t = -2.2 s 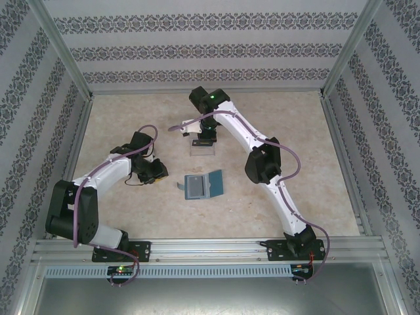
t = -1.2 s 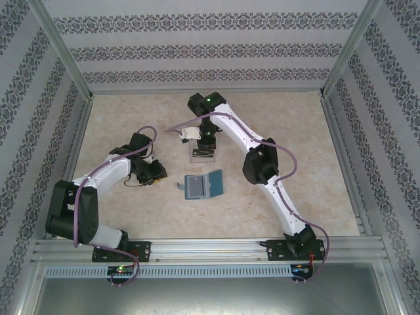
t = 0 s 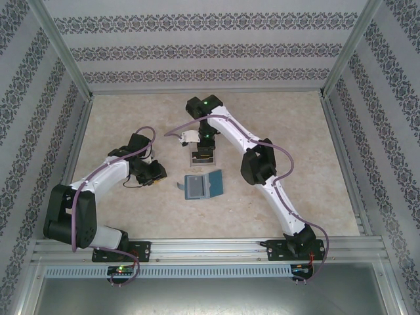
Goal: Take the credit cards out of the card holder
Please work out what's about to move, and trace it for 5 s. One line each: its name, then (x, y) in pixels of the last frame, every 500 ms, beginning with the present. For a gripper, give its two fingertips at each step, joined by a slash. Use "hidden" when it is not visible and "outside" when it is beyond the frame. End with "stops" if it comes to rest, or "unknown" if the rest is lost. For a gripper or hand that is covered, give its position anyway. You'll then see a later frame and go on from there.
robot's left gripper: (161, 179)/(165, 176) (165, 175)/(169, 172) (182, 171)/(186, 170) (187, 180)/(190, 179) (181, 188)/(183, 188) stops
robot's right gripper: (203, 155)/(203, 151) (202, 148)/(203, 144) (202, 152)/(205, 148) (203, 158)/(208, 156) (192, 171)/(196, 171) (189, 181)/(192, 182) (188, 187)/(191, 188) (189, 186)/(198, 187) (198, 185)/(210, 185) (206, 186)/(220, 184) (211, 189)/(226, 186)

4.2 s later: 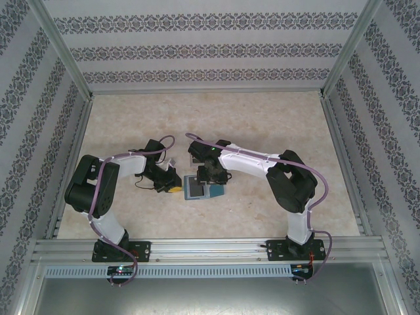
robot's left gripper: (180, 189)/(182, 188) (180, 189)/(182, 188) (180, 187)/(181, 186) (184, 177)/(185, 176) (191, 180)/(192, 180) (192, 183)/(192, 183) (192, 183)/(192, 183) (192, 183)/(192, 183) (192, 183)/(192, 183) (191, 182)/(191, 182) (196, 182)/(196, 182)
robot's right gripper: (202, 185)/(215, 184) (207, 187)/(223, 185) (211, 190)/(225, 188) (212, 190)/(226, 187) (213, 184)/(224, 183) (206, 185)/(210, 185) (199, 182)/(202, 183) (198, 184)/(201, 185) (200, 184)/(203, 185) (202, 184)/(206, 185) (204, 182)/(207, 183)

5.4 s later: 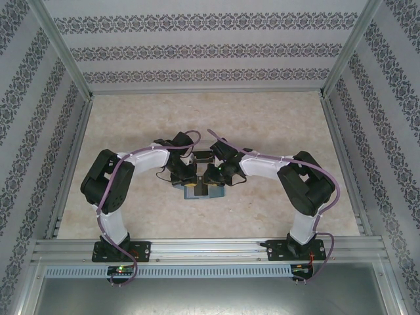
black credit card: (201, 186) (201, 186) (201, 185) (204, 184) (209, 185) (211, 185) (212, 185) (211, 185) (209, 186) (209, 180) (210, 169)
robot's left gripper: (195, 185)/(195, 185) (195, 185)/(195, 185) (195, 185)/(195, 185) (195, 185)/(195, 185) (195, 185)/(195, 185) (195, 185)/(195, 185) (195, 185)/(195, 185) (195, 185)/(195, 185) (194, 185)/(194, 185) (193, 185)/(193, 185) (186, 179)/(187, 178)
robot's right gripper: (204, 183)/(208, 184) (203, 185)/(207, 186) (203, 184)/(205, 185) (208, 182)/(208, 182) (214, 183)/(214, 183) (216, 183)/(216, 183) (217, 183)/(217, 183) (209, 182)/(211, 183) (209, 185)/(212, 186) (210, 184)/(210, 184) (213, 168)/(213, 168)

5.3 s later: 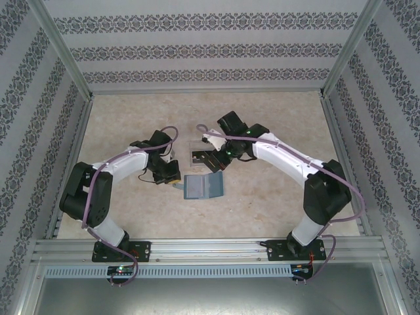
black credit card: (211, 162) (205, 157) stops
robot's left gripper: (178, 180)/(179, 180) (174, 182)/(175, 182) (172, 182)/(173, 182) (171, 183)/(172, 183) (170, 182)/(171, 182) (166, 179)/(167, 179) (165, 176)/(166, 175) (172, 169)/(173, 169) (177, 163)/(178, 162) (186, 174)/(187, 173) (185, 186)/(185, 186)
robot's right gripper: (210, 162)/(211, 162) (208, 156)/(208, 156) (203, 148)/(203, 148) (202, 149)/(202, 149) (203, 154)/(203, 150) (202, 148)/(202, 144) (206, 148)/(207, 143) (203, 149)/(205, 145) (200, 155)/(202, 150) (203, 163)/(206, 160) (206, 178)/(208, 177)

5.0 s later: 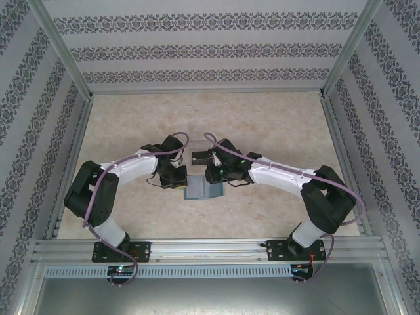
robot's right gripper: (206, 177)/(208, 177) (196, 181)/(198, 181) (193, 180)/(196, 180) (187, 184)/(191, 185) (187, 187)/(194, 189) (192, 187)/(203, 188) (203, 189)/(216, 189) (210, 190)/(224, 189) (211, 190)/(225, 188) (206, 184)/(218, 183) (207, 180)/(217, 180)

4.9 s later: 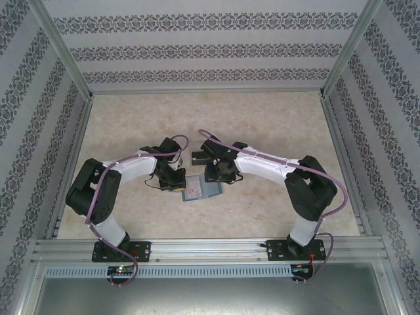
white patterned credit card: (193, 188) (194, 187) (194, 187) (194, 187) (194, 187) (196, 187) (198, 186) (198, 186) (198, 186) (199, 185) (202, 185)
robot's right gripper: (208, 180)/(218, 180) (200, 181)/(207, 182) (193, 182)/(200, 183) (193, 184)/(199, 186) (193, 185)/(199, 187) (196, 185)/(202, 187) (197, 183)/(204, 185) (200, 185)/(205, 187) (198, 184)/(201, 185) (201, 183)/(201, 183) (208, 183)/(208, 183)

